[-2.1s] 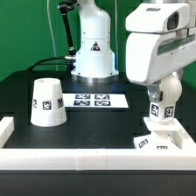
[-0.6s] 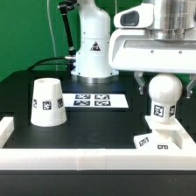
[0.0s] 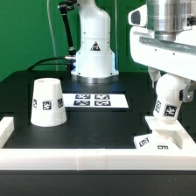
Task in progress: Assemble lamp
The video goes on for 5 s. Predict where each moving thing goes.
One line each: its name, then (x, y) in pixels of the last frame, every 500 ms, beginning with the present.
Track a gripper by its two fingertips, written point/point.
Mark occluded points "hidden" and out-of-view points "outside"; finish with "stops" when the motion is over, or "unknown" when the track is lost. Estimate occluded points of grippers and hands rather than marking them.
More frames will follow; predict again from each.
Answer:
white lamp bulb: (170, 97) (162, 98) stops
gripper: (161, 90)/(183, 99) (161, 90)/(190, 99) (149, 94)/(186, 98) (141, 97)/(179, 96) (144, 100)/(176, 95) (155, 100)/(174, 93) (159, 100)/(166, 92) (158, 99)/(165, 93) (153, 98)/(174, 93) (148, 97)/(176, 95) (145, 95)/(177, 96)

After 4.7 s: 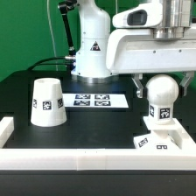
gripper: (146, 97)/(177, 95) (146, 94)/(177, 97) (149, 93)/(176, 98) (156, 92)/(169, 100) (156, 92)/(168, 102) (151, 94)/(179, 99) (146, 96)/(183, 97) (144, 99)/(180, 95) (144, 101)/(175, 94) (152, 102)/(172, 93) (155, 102)/(172, 94)

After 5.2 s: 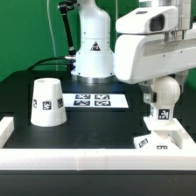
white lamp bulb: (163, 100) (163, 100) (163, 100) (164, 99) (164, 99) (161, 99) (157, 98) stops
white lamp base: (159, 140) (159, 140) (159, 140) (159, 140) (158, 139) (156, 139) (153, 139) stops
gripper: (154, 101)/(173, 94) (148, 99)/(178, 96) (147, 98)/(179, 98) (151, 95)/(178, 100) (155, 94)/(176, 100) (158, 93)/(170, 101) (160, 93)/(172, 103) (158, 89)/(181, 98) (151, 78)/(176, 84) (146, 80)/(176, 86) (99, 85)/(129, 88)

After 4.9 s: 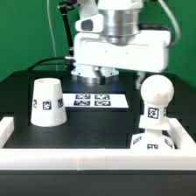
white lamp shade: (48, 103) (48, 103) (48, 103) (48, 103) (48, 103) (48, 103) (49, 102) (50, 101) (63, 96) (94, 72) (101, 65)
gripper: (111, 84)/(141, 88) (85, 84)/(114, 87) (81, 83)/(110, 85) (55, 72)/(84, 72) (50, 78)/(79, 79) (48, 86)/(77, 87) (57, 89)/(68, 89) (62, 89)/(64, 89) (73, 85)/(74, 85) (109, 54)/(111, 54) (110, 54)/(112, 54)

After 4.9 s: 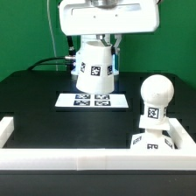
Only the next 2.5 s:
white lamp shade: (96, 69) (120, 53) (151, 49) (157, 74) (155, 96) (154, 96)
gripper: (110, 54)/(112, 54) (137, 32)/(139, 31) (175, 18)/(178, 18) (175, 53)/(178, 53) (174, 78)/(176, 78) (174, 78)/(177, 78)

